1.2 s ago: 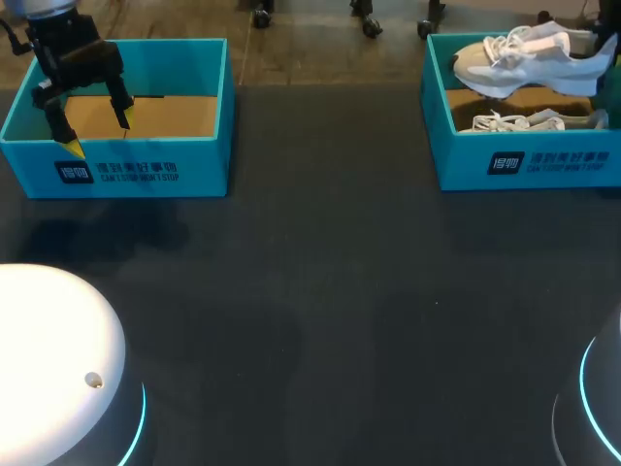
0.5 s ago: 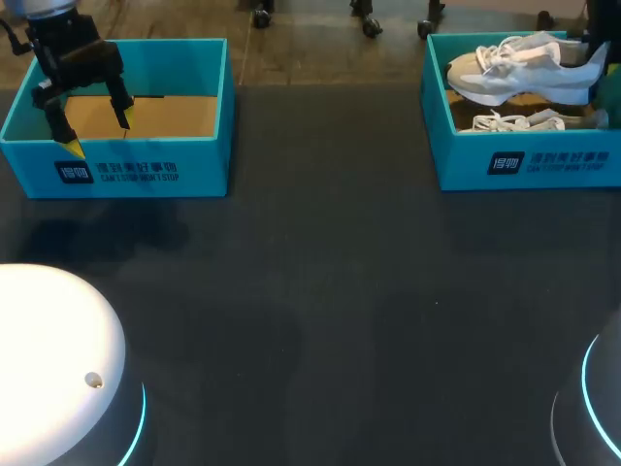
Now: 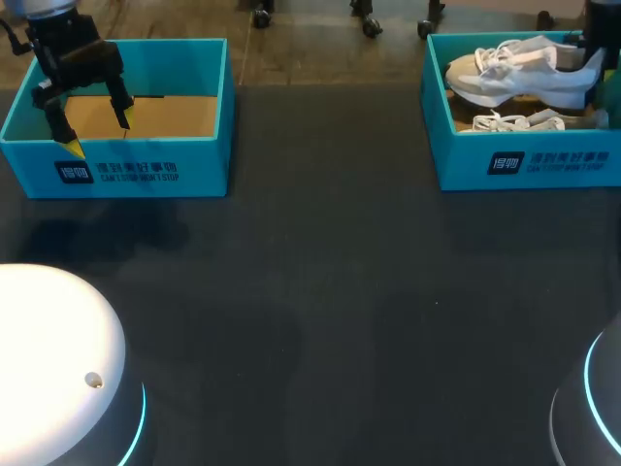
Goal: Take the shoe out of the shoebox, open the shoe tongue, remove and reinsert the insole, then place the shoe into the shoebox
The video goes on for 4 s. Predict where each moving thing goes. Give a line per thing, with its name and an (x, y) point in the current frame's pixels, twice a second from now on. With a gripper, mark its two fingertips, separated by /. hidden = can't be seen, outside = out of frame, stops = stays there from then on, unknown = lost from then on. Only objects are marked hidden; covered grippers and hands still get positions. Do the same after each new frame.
white sneaker: (525, 75) (523, 84) (523, 90) stops
robot's left gripper: (124, 131)/(83, 157) (124, 131)/(83, 157) (124, 131)/(83, 157) (124, 131)/(83, 157) (124, 131)/(83, 157) (124, 131)/(83, 157) (124, 131)/(83, 157) (123, 128)/(84, 155) (88, 101)/(70, 129)
robot's right gripper: (594, 80)/(601, 79) (591, 90)/(598, 89) (589, 98)/(596, 98) (586, 103)/(593, 102) (579, 100)/(601, 99) (570, 81)/(615, 81) (571, 60)/(618, 63) (571, 70)/outside (568, 95)/(619, 102)

